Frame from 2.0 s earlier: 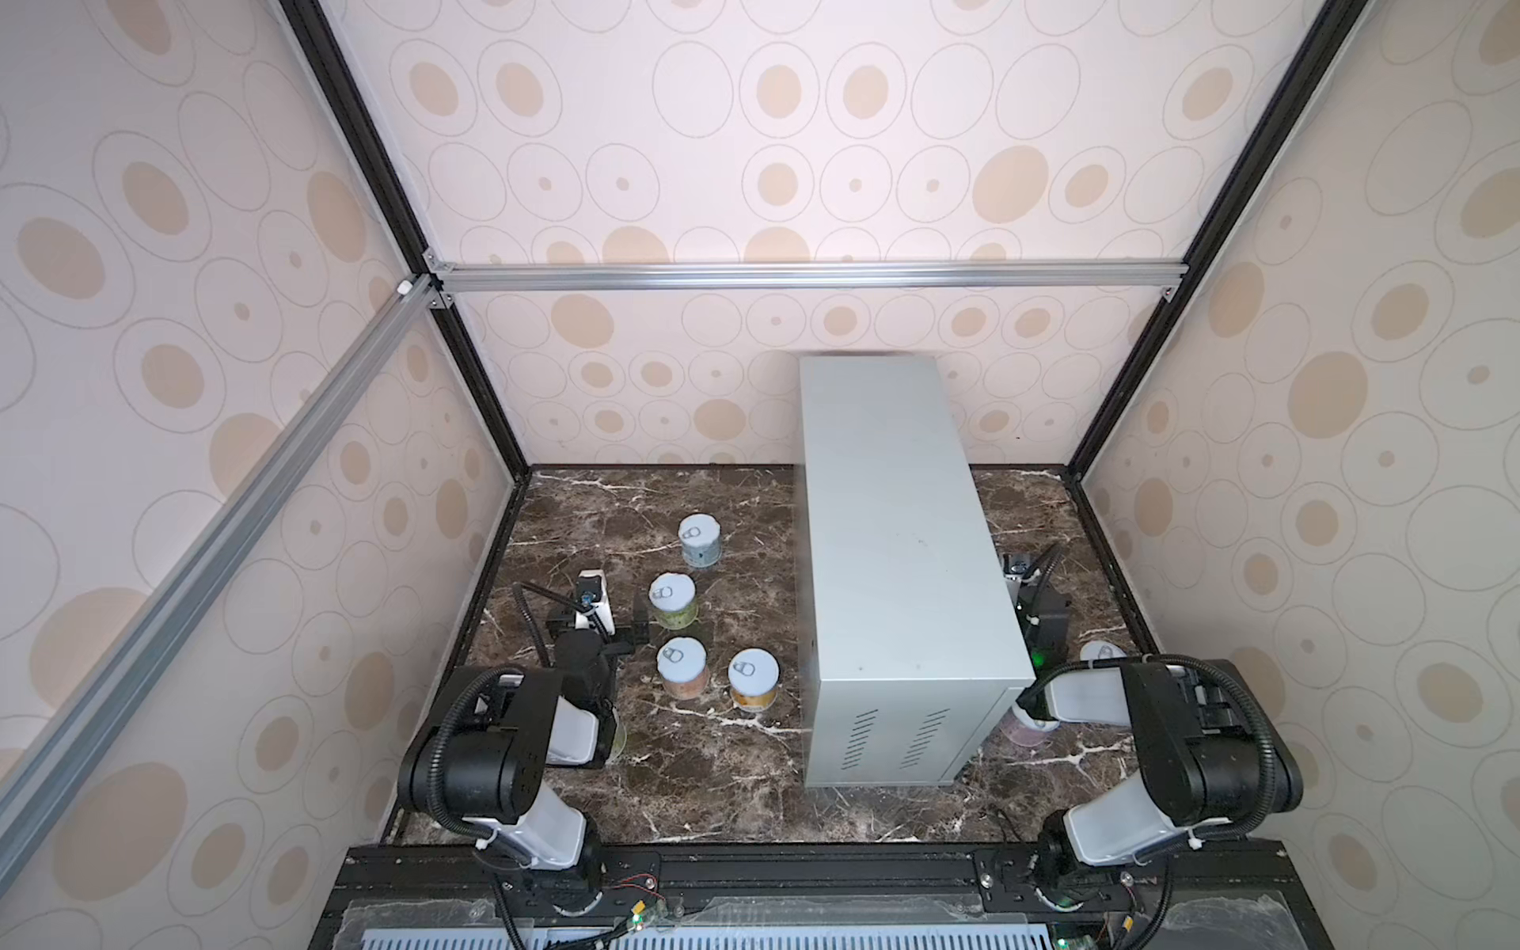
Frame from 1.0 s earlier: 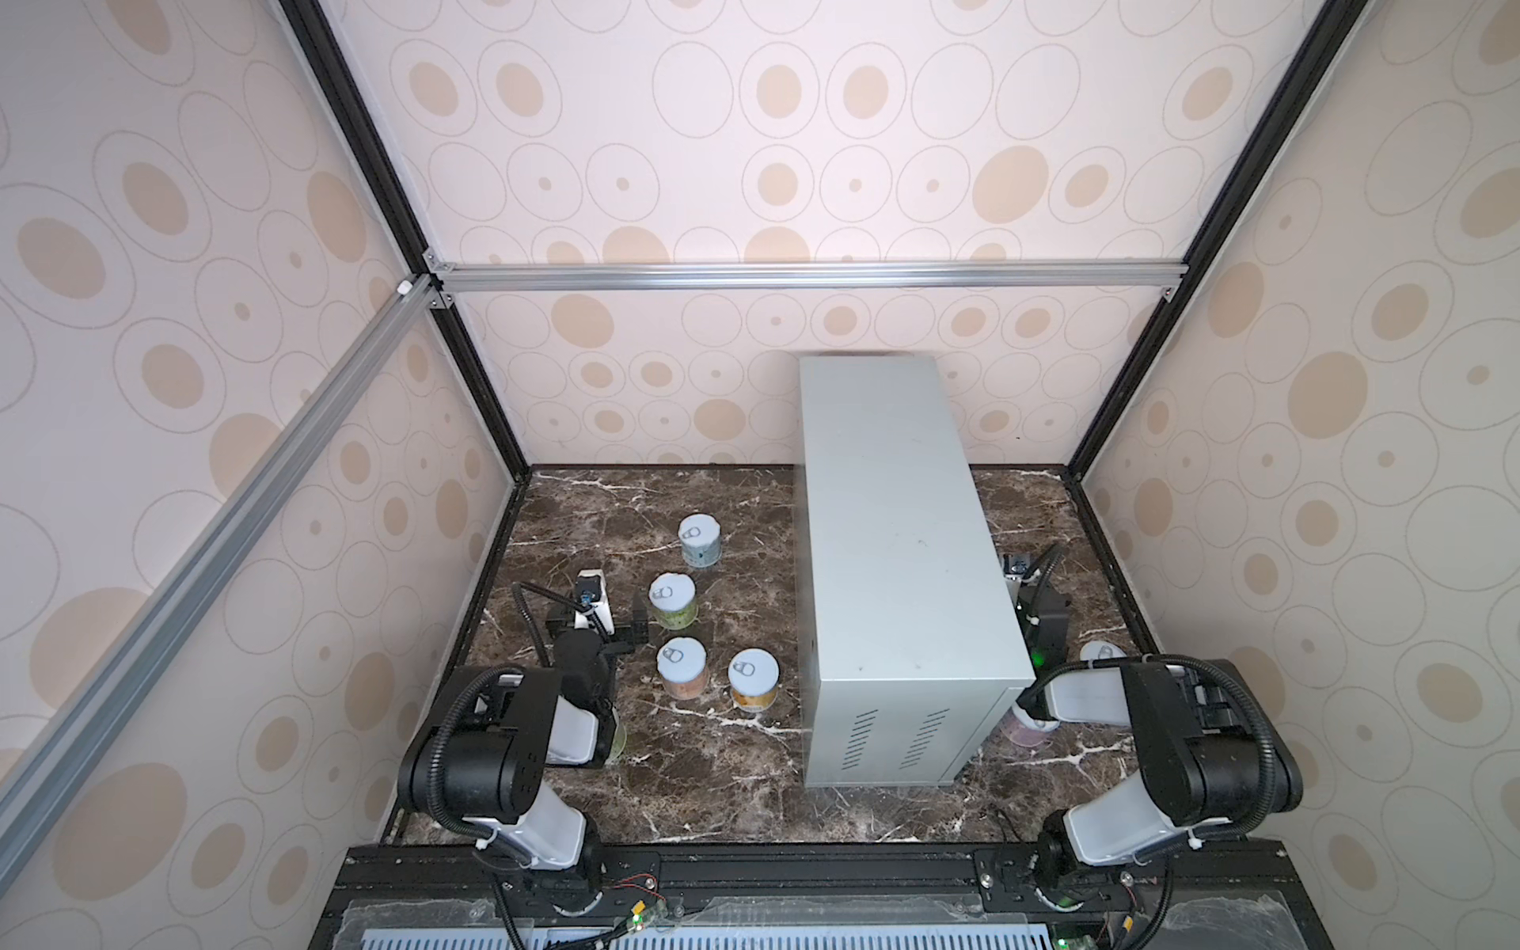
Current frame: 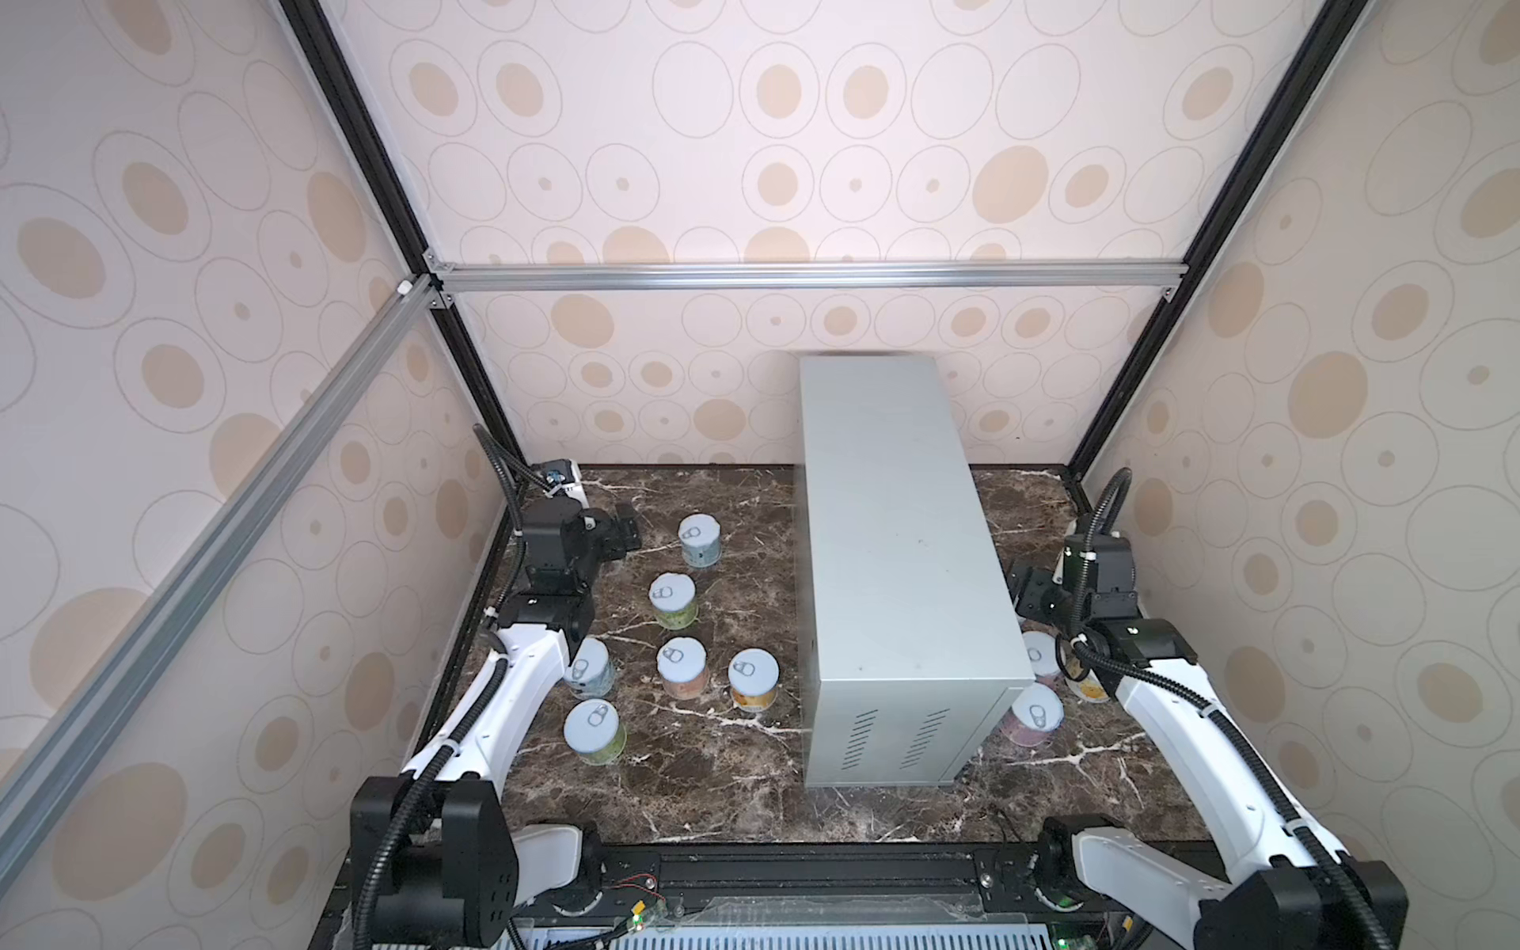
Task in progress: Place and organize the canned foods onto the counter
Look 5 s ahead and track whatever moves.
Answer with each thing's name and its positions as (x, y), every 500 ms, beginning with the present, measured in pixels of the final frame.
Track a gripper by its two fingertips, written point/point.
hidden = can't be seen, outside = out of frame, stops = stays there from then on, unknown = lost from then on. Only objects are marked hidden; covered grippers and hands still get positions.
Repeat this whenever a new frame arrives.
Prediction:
white can with orange fruit label: hidden hidden hidden hidden hidden hidden hidden (1028, 582) (1047, 577) (1065, 515) (1010, 486)
robot's left gripper: (566, 514)/(627, 500) (624, 542)/(682, 535) (632, 560)/(690, 552) (635, 565)/(692, 556) (635, 567)/(692, 558) (633, 562)/(690, 552) (625, 549)/(685, 539) (616, 546)/(678, 534) (616, 564)/(677, 554) (620, 543)/(682, 533) (630, 539)/(691, 530)
robot's right gripper: (1010, 575)/(1074, 594) (991, 607)/(1050, 627) (984, 600)/(1039, 621) (978, 603)/(1027, 620) (976, 609)/(1019, 623) (975, 614)/(1016, 626) (983, 597)/(1025, 609) (1008, 568)/(1055, 583) (1030, 564)/(1081, 579) (1048, 504)/(1100, 516) (996, 476)/(1045, 480)

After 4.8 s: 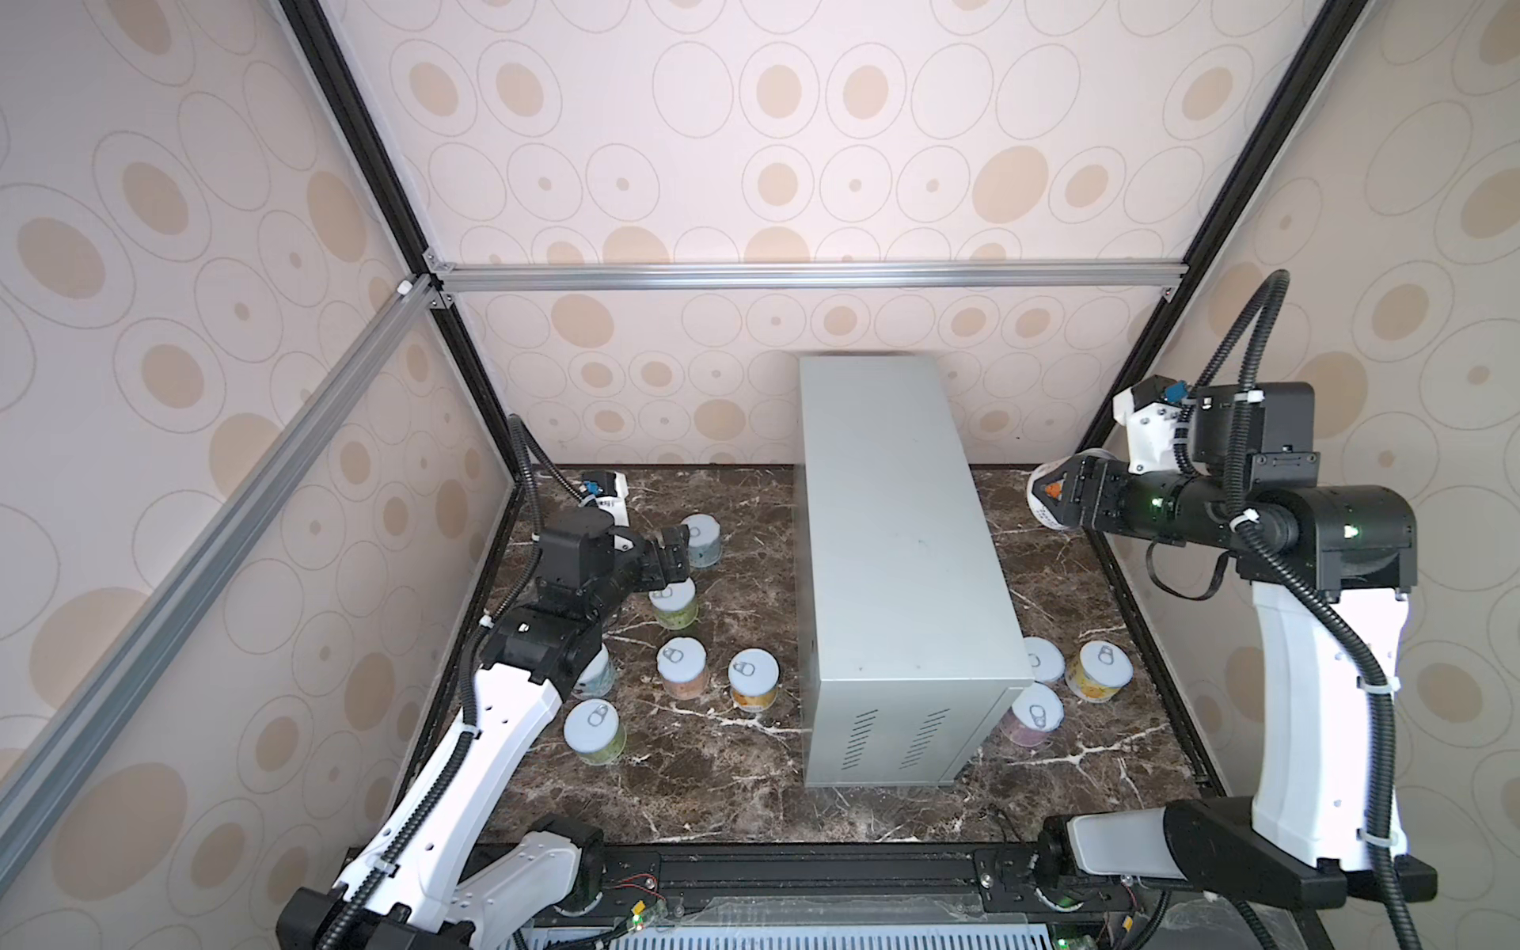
white can with orange fruit label: (1057, 494) (957, 477) (943, 483) (932, 485) (939, 480) (940, 477) (924, 461) (910, 418) (916, 394) (924, 375) (931, 368)
robot's left gripper: (624, 538)/(686, 528) (634, 531)/(694, 522) (640, 532)/(700, 523) (638, 529)/(699, 521) (626, 526)/(688, 517) (631, 526)/(693, 519) (641, 528)/(701, 521) (646, 527)/(705, 520) stops
robot's right gripper: (1036, 486)/(1087, 496) (938, 479)/(985, 473) (909, 486)/(955, 475) (901, 482)/(963, 466) (928, 484)/(992, 469) (919, 492)/(972, 483) (907, 465)/(949, 458) (899, 433)/(937, 429) (901, 406)/(939, 403) (911, 397)/(947, 396) (913, 390)/(948, 390)

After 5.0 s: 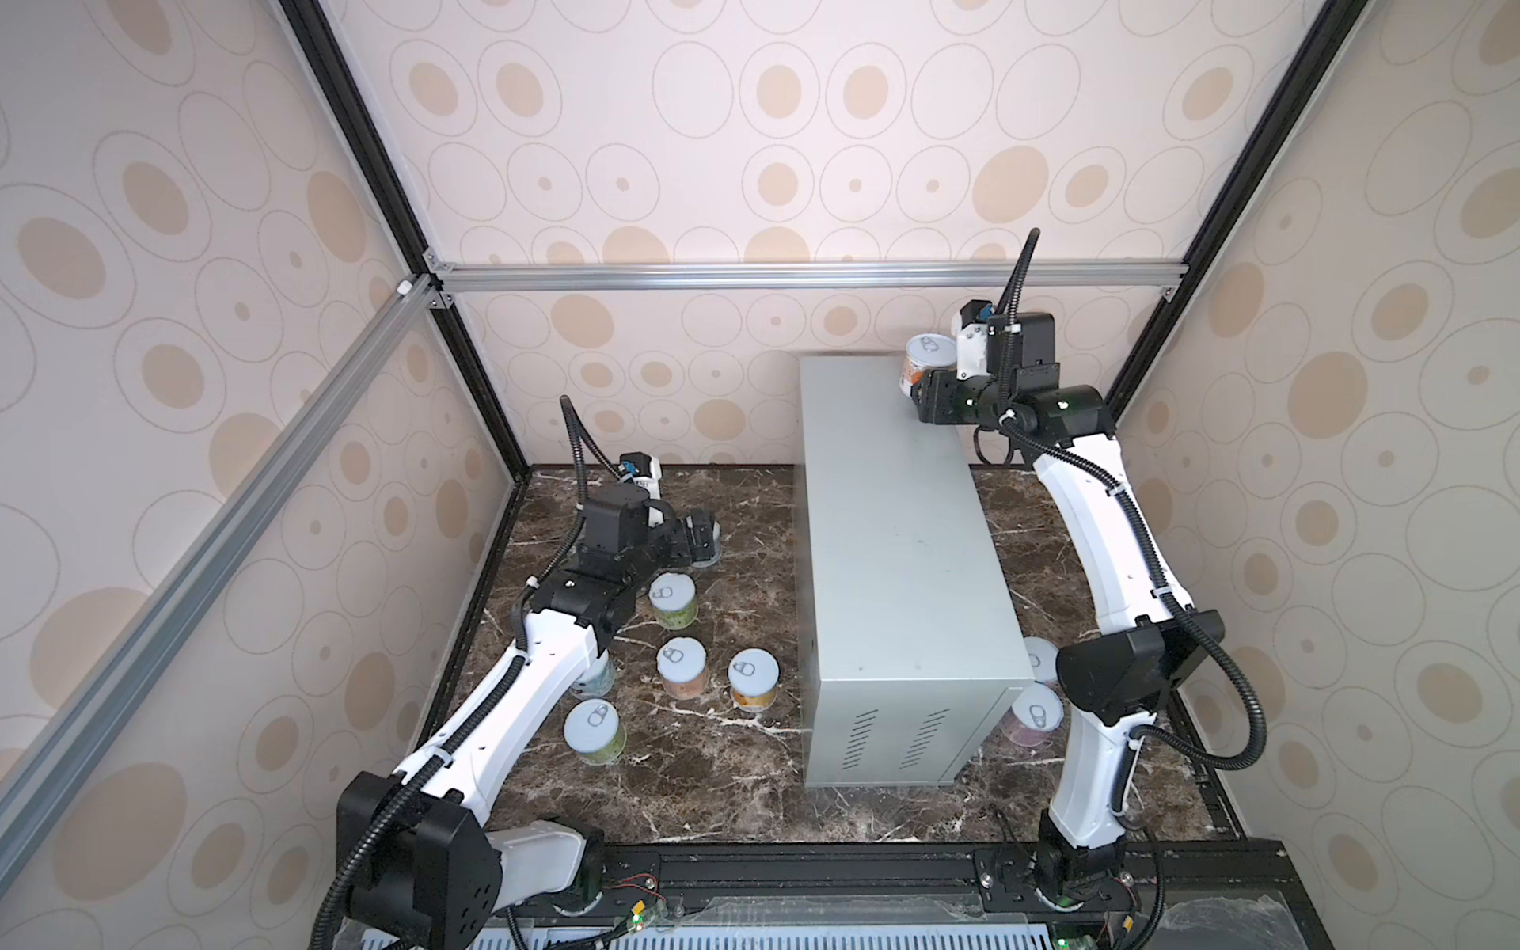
robot's left gripper: (654, 520)/(712, 513) (653, 520)/(711, 512) (645, 520)/(705, 513) (632, 536)/(695, 530) (655, 593)/(716, 593) (651, 640)/(711, 636) (657, 661)/(715, 656) (663, 667)/(719, 661) (658, 676)/(712, 669) stops
robot's right gripper: (913, 390)/(948, 390) (901, 388)/(934, 388) (900, 389)/(940, 389) (944, 396)/(1002, 396) (1007, 493)/(1064, 515) (1005, 536)/(1050, 566) (987, 555)/(1030, 582) (980, 557)/(1022, 584) (972, 561)/(1014, 586) stops

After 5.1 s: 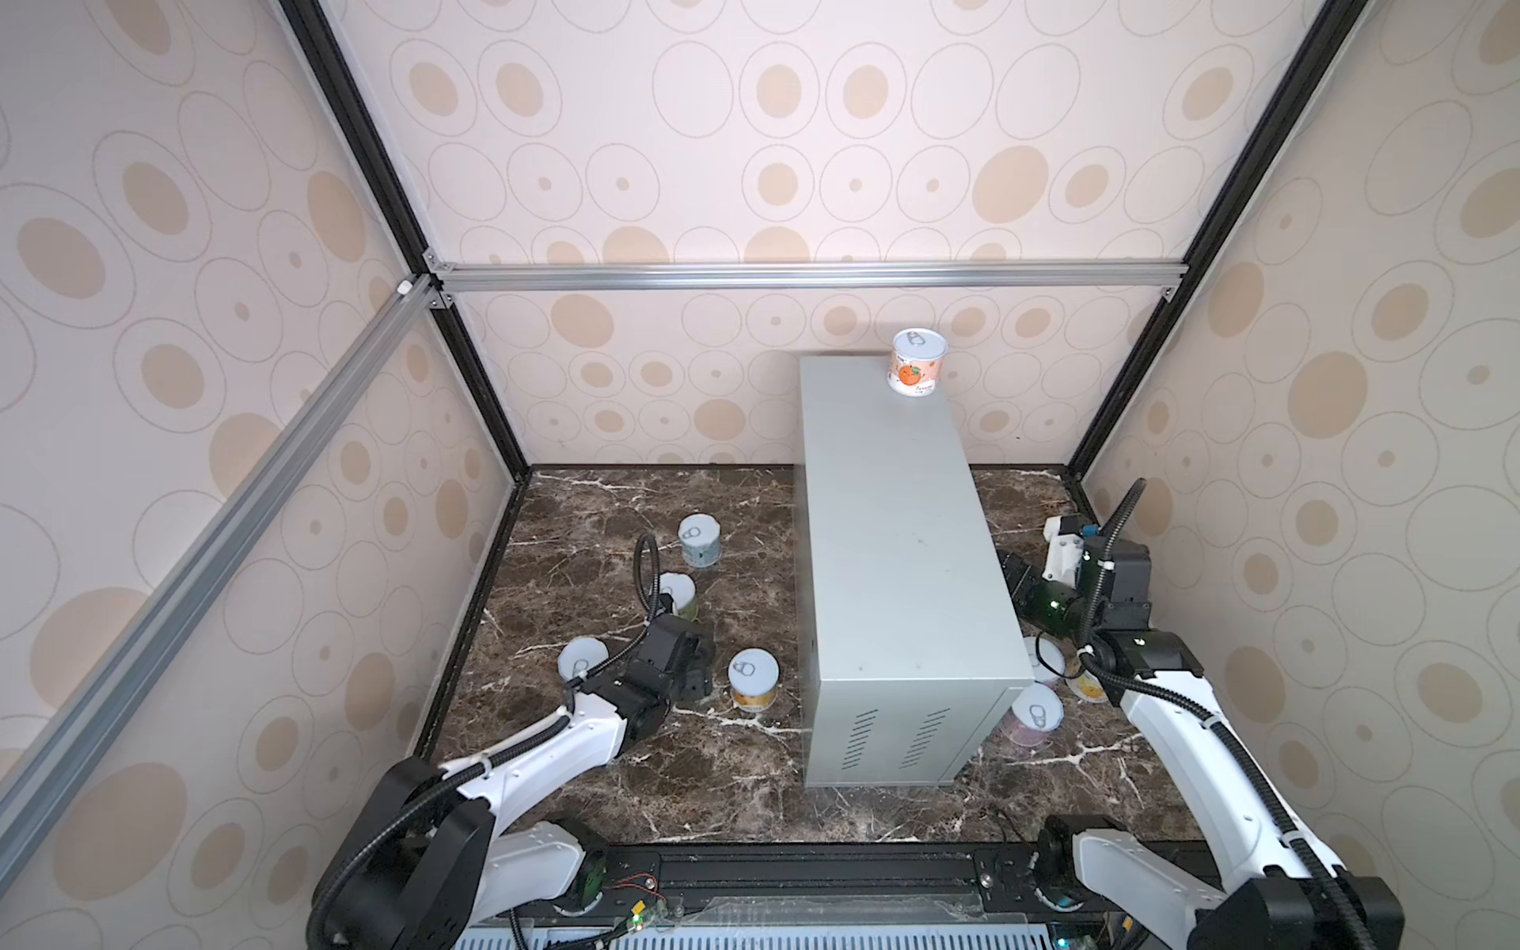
peach-pink label can: hidden (667, 620) (661, 564) (679, 502) (737, 446) (828, 425) (856, 428) (867, 434) (867, 427) (857, 449) (857, 449)
robot's left gripper: (662, 664)/(704, 657) (654, 627)/(700, 621) (644, 575)/(695, 573) (661, 500)/(715, 504) (716, 446)/(771, 457) (807, 434)/(858, 451) (826, 438)/(876, 457) (831, 440)/(889, 466) (830, 417)/(898, 447) (813, 446)/(879, 481) (819, 450)/(876, 478)
robot's right gripper: (968, 562)/(1010, 585) (968, 563)/(1012, 584) (982, 570)/(1028, 590) (996, 570)/(1046, 590) (995, 567)/(1047, 585) (978, 582)/(1031, 596) (973, 589)/(1027, 599) (975, 592)/(1029, 602) (984, 590)/(1041, 599) stops

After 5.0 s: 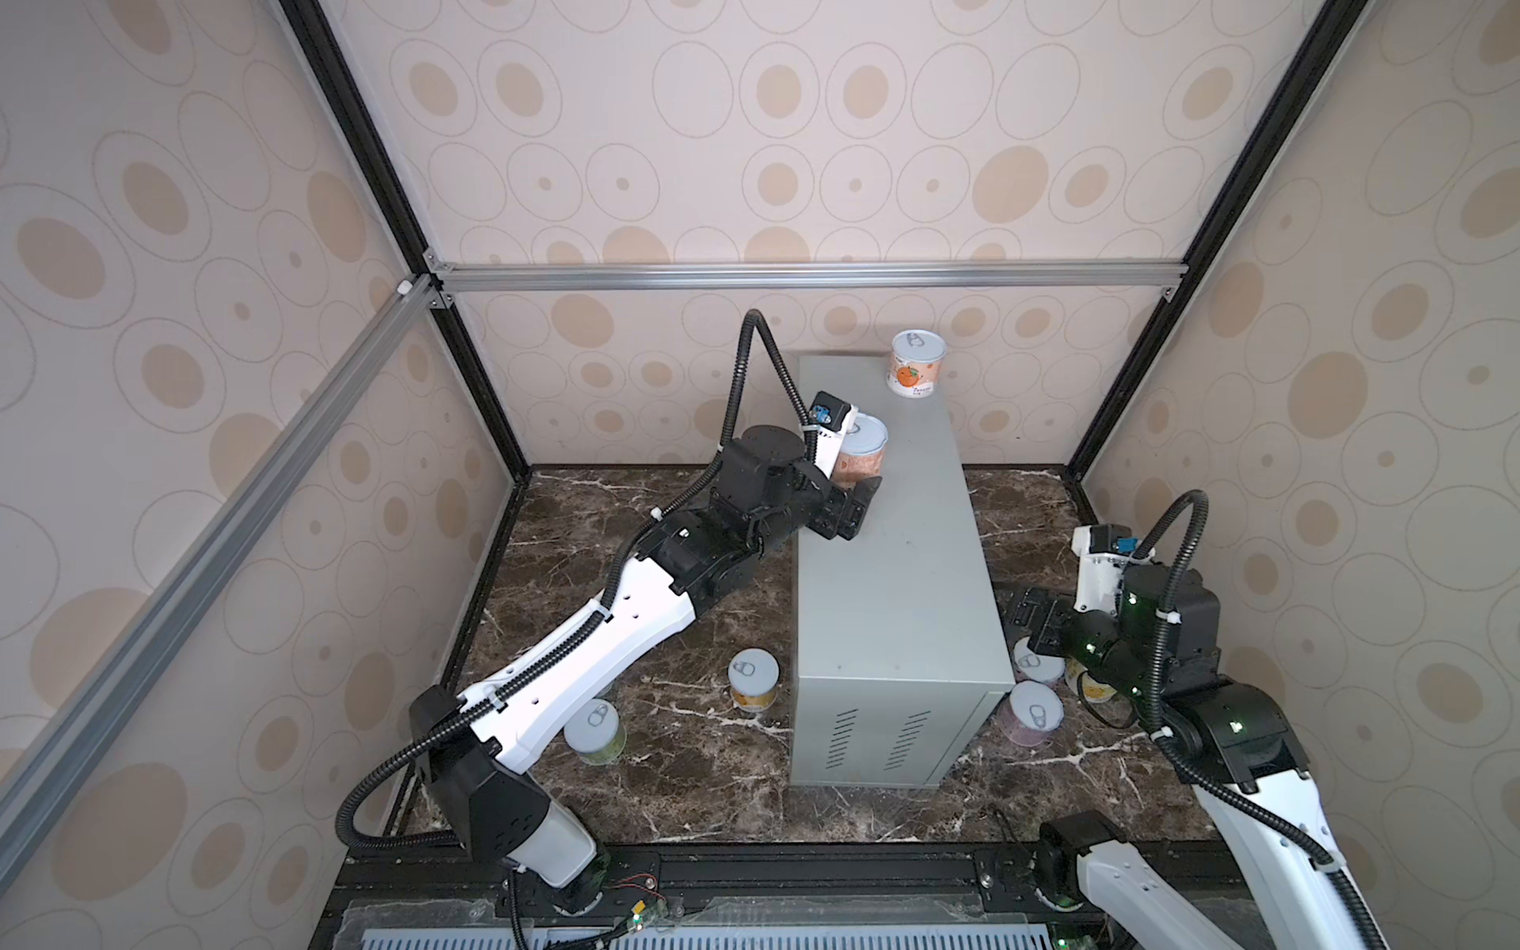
peach-pink label can: (857, 449) (857, 441) (854, 413) (860, 387) (857, 373) stops
robot's left gripper: (819, 450)/(876, 478) (829, 444)/(876, 464) (825, 417)/(870, 433) (836, 386)/(878, 401) (833, 375)/(874, 389) (835, 369)/(876, 383) (831, 368)/(882, 385) (825, 382)/(870, 397) (831, 379)/(863, 389) (835, 375)/(864, 384) (822, 373)/(870, 386)

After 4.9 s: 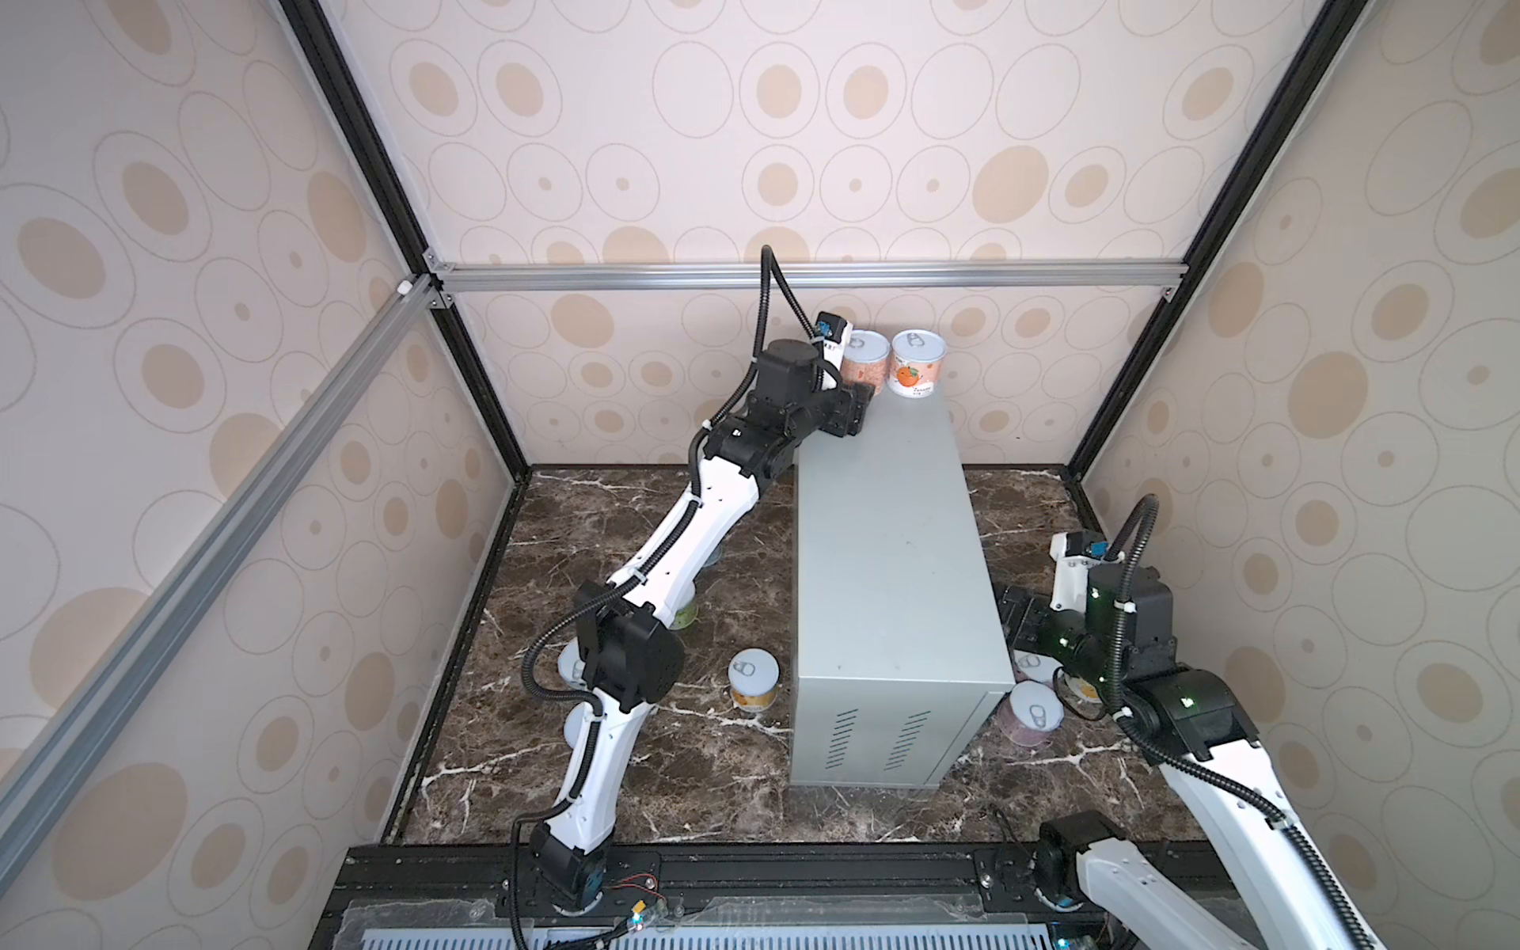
robot's left gripper: (826, 373)/(870, 386) (790, 362)/(852, 378) (733, 434)/(798, 449) (684, 537)/(747, 543) (668, 629)/(726, 627) (664, 642)/(721, 638) stops
robot's right gripper: (975, 589)/(1032, 603) (999, 576)/(1061, 593) (1016, 585)/(1084, 604) (1007, 635)/(1073, 658) (1009, 665)/(1070, 697) (1009, 683)/(1066, 720) (982, 672)/(1034, 707) (963, 654)/(1016, 681) (955, 671)/(1014, 689) (952, 682)/(1009, 699) (953, 689)/(1003, 703)

